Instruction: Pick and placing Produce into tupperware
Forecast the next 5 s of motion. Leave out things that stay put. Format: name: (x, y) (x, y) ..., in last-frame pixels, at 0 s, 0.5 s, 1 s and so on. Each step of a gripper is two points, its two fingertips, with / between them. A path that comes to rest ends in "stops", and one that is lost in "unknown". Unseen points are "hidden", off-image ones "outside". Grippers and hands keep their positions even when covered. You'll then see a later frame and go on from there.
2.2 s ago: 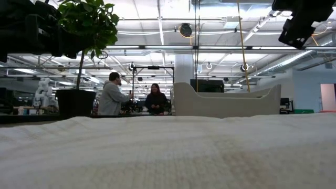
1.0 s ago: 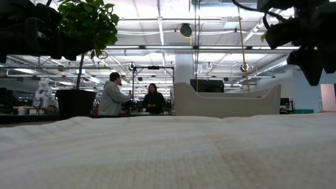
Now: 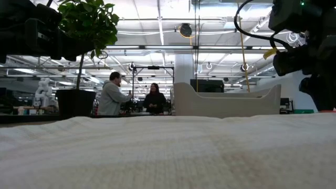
orange toy carrot: (326, 121) (326, 121) (326, 121) (325, 118) (320, 95) (312, 64) (306, 46) (294, 47) (265, 56) (235, 64) (233, 83)
robot's right gripper: (334, 97)/(322, 106) outside/(328, 120) outside/(331, 121) outside/(331, 115) (322, 89)/(316, 94) (313, 55)/(306, 63) (309, 42)/(301, 52) (294, 46)/(287, 54) (264, 51)/(258, 59) (239, 64)/(234, 69) (240, 82)/(233, 86)

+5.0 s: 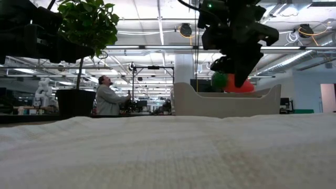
orange toy carrot: (233, 83) (232, 94) (233, 103) hidden hidden hidden hidden hidden hidden hidden hidden
beige plastic container: (227, 102) (227, 102) (227, 102) (222, 98) (221, 97) (218, 100) stops
robot's right gripper: (240, 82)/(233, 86) (238, 94)/(234, 98) (239, 101)/(236, 104) (237, 112)/(234, 114) (238, 111)/(234, 114) (238, 107)/(233, 111) (241, 107)/(234, 110) (242, 108)/(235, 111) (237, 101)/(229, 102) (233, 89)/(226, 90) (230, 58)/(227, 60)

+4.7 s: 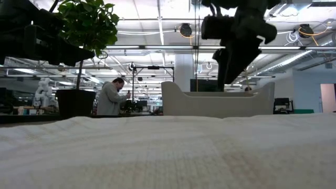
robot's right gripper: (231, 78)/(225, 80) (233, 54)/(233, 54) (237, 39)/(237, 39) (241, 20)/(241, 20) (244, 12)/(244, 12) (253, 18)/(253, 18) (261, 21)/(261, 21) (266, 34)/(266, 34) (268, 44)/(268, 44) (268, 49)/(268, 49) (270, 48)/(270, 48)

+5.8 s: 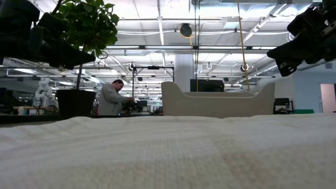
robot's left gripper: (96, 59)/(95, 58) (97, 54)/(97, 53) (100, 40)/(99, 39) (131, 34)/(131, 33) (160, 20)/(161, 19) (162, 24)/(162, 23) (161, 25)/(162, 24) (161, 25)/(162, 24) (161, 26)/(161, 25) (167, 41)/(167, 41) (175, 37)/(176, 36)

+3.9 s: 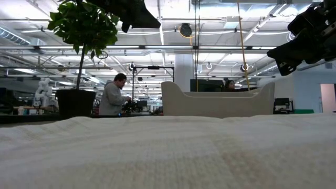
robot's left gripper: (161, 26)/(161, 25) (164, 35)/(165, 34) (175, 37)/(176, 37) (176, 34)/(176, 33) (172, 41)/(175, 38) (174, 45)/(177, 40) (191, 70)/(194, 66) (190, 87)/(190, 84) (191, 106)/(190, 106) (198, 104)/(194, 103) (204, 104)/(201, 103)
robot's right gripper: (270, 48)/(270, 48) (269, 46)/(269, 46) (266, 46)/(266, 46) (266, 49)/(266, 49) (266, 49)/(266, 49) (266, 51)/(266, 51) (269, 61)/(269, 61) (269, 65)/(269, 65) stops

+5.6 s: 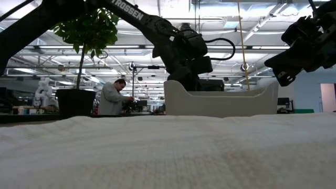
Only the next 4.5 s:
robot's left gripper: (206, 112)/(203, 111) (205, 112)/(203, 113) (205, 112)/(203, 113) (205, 112)/(204, 112) (208, 110)/(208, 110) (206, 110)/(206, 110) (200, 94)/(200, 94) (194, 69)/(193, 68) (188, 46)/(188, 42) (196, 55)/(195, 50)
robot's right gripper: (269, 68)/(269, 68) (270, 69)/(270, 69) (269, 69)/(269, 69) (270, 69)/(270, 69) (270, 69)/(270, 69) (270, 69)/(270, 69) (269, 69)/(269, 69) (258, 70)/(258, 70) (251, 52)/(251, 52) (255, 34)/(255, 34)

